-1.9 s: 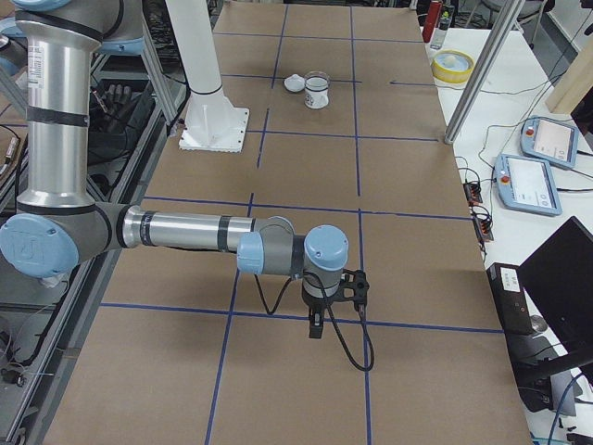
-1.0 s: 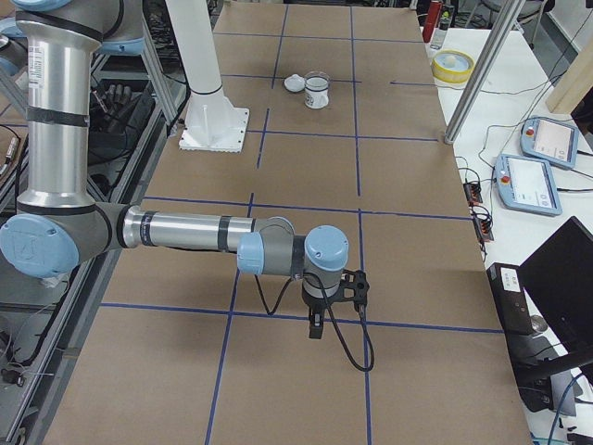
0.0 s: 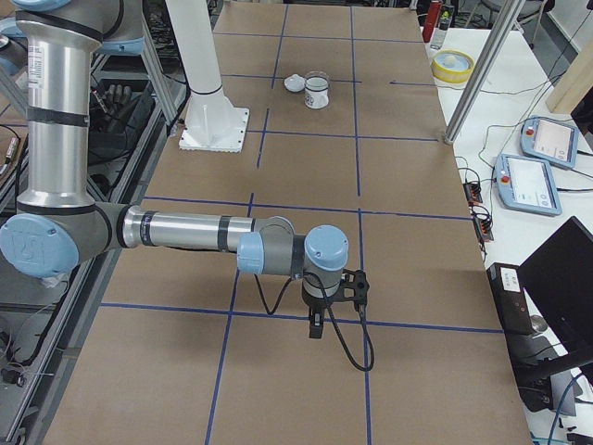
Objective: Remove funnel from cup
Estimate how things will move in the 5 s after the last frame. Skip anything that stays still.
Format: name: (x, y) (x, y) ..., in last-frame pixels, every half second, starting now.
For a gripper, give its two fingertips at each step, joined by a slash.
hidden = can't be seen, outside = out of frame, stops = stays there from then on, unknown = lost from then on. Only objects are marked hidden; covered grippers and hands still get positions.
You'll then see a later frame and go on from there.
clear funnel: (317, 82) (317, 82) (317, 82) (317, 82) (317, 81) (316, 76) (315, 71) (324, 67) (357, 64) (386, 63) (388, 77)
robot's left gripper: outside (357, 19)/(360, 25) (344, 53)/(349, 60) (327, 76)/(331, 86) (317, 86)/(320, 96) (316, 92)/(317, 95) (316, 88)/(316, 88) (322, 64)/(322, 64) (359, 49)/(359, 49) (393, 60)/(394, 59) (397, 75)/(397, 75)

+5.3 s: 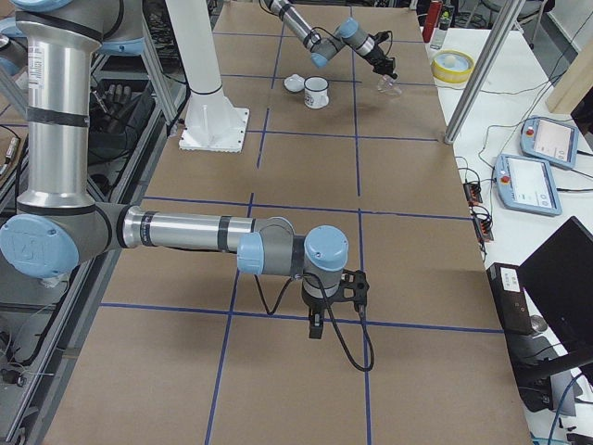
robot's left gripper: (393, 81)/(393, 81) (390, 82)/(395, 80) (381, 68)/(391, 67) (354, 40)/(360, 44) (314, 32)/(317, 37) (301, 57)/(303, 65) (300, 71)/(301, 81) (297, 74)/(297, 84) stops

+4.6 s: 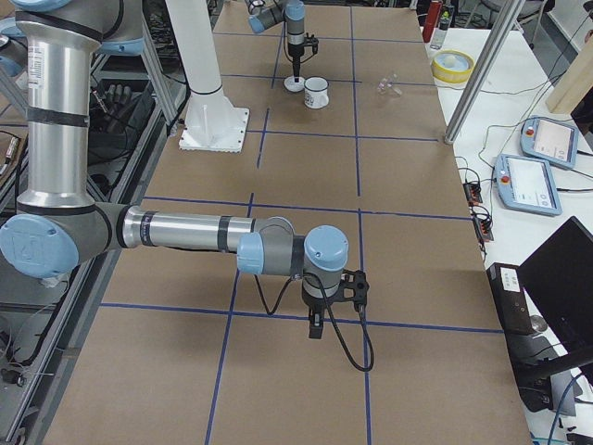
white lid with knob: (295, 83) (295, 83) (295, 83) (294, 80) (299, 76) (307, 73) (314, 71) (318, 77) stops
robot's left gripper: (295, 75)/(295, 85) (295, 76)/(295, 85) (295, 80)/(294, 84) (295, 79)/(294, 82) (295, 62)/(295, 66) (302, 54)/(303, 58) (314, 67)/(315, 71) (317, 73)/(318, 77) stops

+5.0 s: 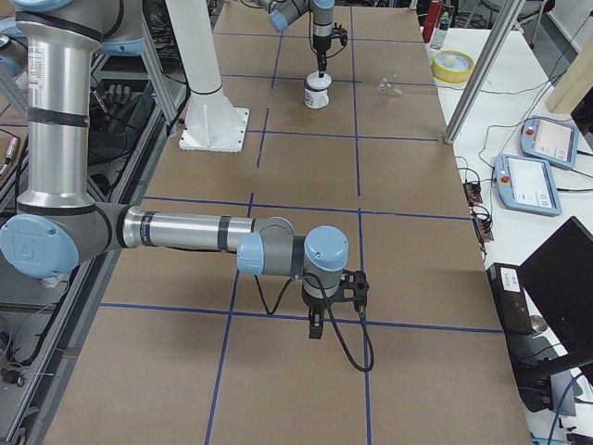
robot's left gripper: (318, 76)/(319, 80) (318, 76)/(319, 80) (317, 77)/(318, 81) (317, 76)/(318, 81) (317, 77)/(318, 81) (317, 77)/(318, 81) (317, 72)/(318, 82) (329, 51)/(328, 61) (345, 9)/(342, 17) outside/(332, 8) outside

